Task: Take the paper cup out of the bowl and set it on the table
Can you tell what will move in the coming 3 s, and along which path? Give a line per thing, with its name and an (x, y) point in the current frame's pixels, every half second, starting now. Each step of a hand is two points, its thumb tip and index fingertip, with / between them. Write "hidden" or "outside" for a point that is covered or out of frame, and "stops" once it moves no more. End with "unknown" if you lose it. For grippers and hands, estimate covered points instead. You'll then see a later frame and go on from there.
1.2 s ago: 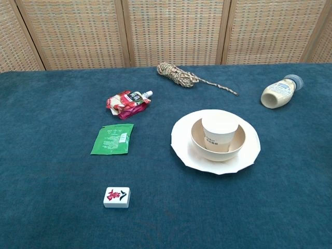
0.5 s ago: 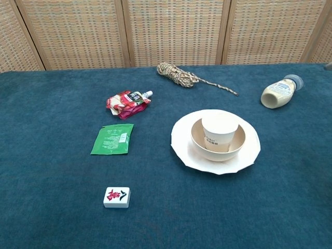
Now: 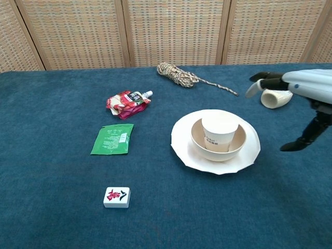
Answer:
white paper cup: (219, 132) (219, 132) (221, 133) (221, 114) (265, 85) (305, 102) (310, 122)
right robot hand: (281, 149)/(247, 96) (228, 145)/(204, 102) (224, 145)/(206, 109) (224, 126)/(211, 94) (266, 95)/(258, 65) (308, 112)/(299, 83) (319, 127)/(303, 83)

